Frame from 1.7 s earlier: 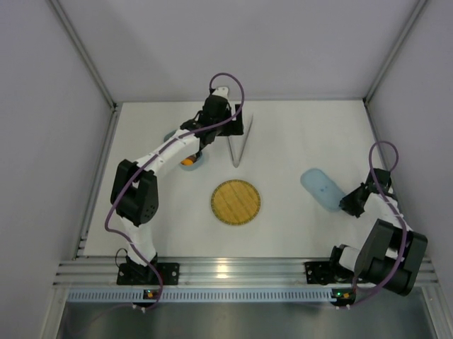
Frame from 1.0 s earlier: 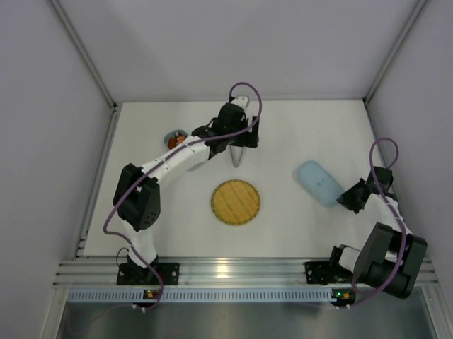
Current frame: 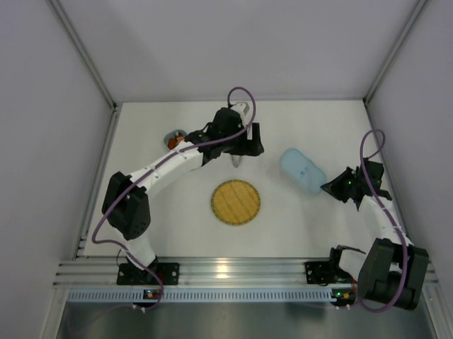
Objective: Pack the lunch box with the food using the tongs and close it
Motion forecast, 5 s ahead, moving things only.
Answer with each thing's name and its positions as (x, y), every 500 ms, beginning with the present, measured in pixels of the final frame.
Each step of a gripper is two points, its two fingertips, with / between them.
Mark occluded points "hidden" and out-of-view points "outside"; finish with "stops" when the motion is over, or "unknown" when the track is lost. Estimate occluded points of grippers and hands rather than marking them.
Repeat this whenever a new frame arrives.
light blue lunch box lid: (303, 171) (299, 161) (294, 158) (292, 156) (291, 155) (290, 154) (290, 152) (257, 136) hidden hidden (181, 131)
robot's left gripper: (242, 149)/(263, 150) (258, 162)/(276, 161) (265, 152)/(283, 151) (259, 144)/(277, 143) (264, 147)/(277, 147) (268, 149)/(275, 148) (272, 145)/(275, 145) (245, 133)/(247, 133) (190, 115)/(193, 116) (176, 122)/(179, 124) (176, 130)/(178, 132)
robot's right gripper: (323, 187)/(323, 187) (318, 178)/(319, 178) (311, 176)/(312, 177) (309, 172)/(310, 173) (308, 172)/(309, 173) (306, 171)/(307, 172) (304, 170)/(306, 171) (303, 160)/(309, 167) (292, 157)/(298, 163) (288, 159)/(294, 165) (285, 164)/(292, 169)

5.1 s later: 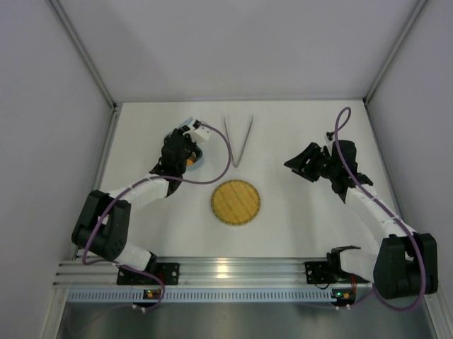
light blue lunch box lid: (181, 131) (183, 133) (183, 134) (182, 136) (182, 140) (183, 144) stops
robot's left gripper: (176, 130)/(179, 131) (180, 132)/(182, 134) (180, 134)/(182, 135) (180, 136)/(183, 139) (178, 139)/(184, 145) (179, 143)/(186, 151) (180, 145)/(189, 153) (181, 151)/(189, 159) (181, 153)/(189, 161) (182, 156)/(190, 164) (182, 158)/(190, 164)
robot's right gripper: (285, 164)/(292, 169) (285, 167)/(291, 172) (285, 169)/(291, 175) (285, 169)/(291, 175) (285, 170)/(292, 175) (286, 169)/(292, 174) (287, 172)/(294, 177) (287, 175)/(294, 179) stops

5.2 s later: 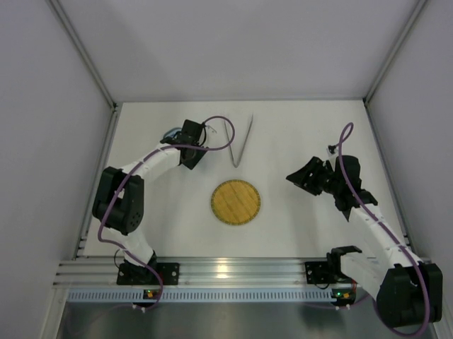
robot's left gripper: (181, 157)/(190, 164) (181, 156)/(190, 163) (182, 158)/(191, 164) (181, 158)/(190, 164) (177, 155)/(187, 161) (182, 150)/(192, 156) (186, 134)/(197, 137) (179, 142)/(190, 144) (179, 142)/(190, 144) (177, 141)/(188, 142) (177, 134)/(189, 134)

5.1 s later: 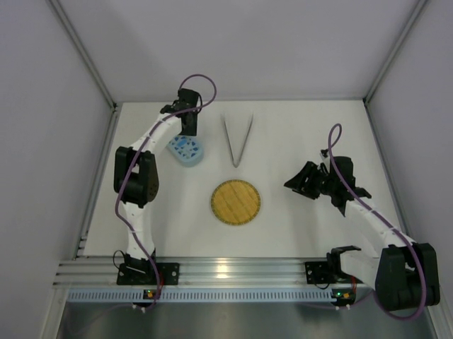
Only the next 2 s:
robot's left gripper: (177, 134)/(188, 135) (175, 140)/(186, 141) (175, 139)/(186, 141) (172, 126)/(196, 126) (194, 123)/(218, 125)
robot's right gripper: (285, 184)/(292, 188) (285, 184)/(292, 188) (285, 184)/(292, 188) (285, 184)/(292, 188) (292, 149)/(302, 153)

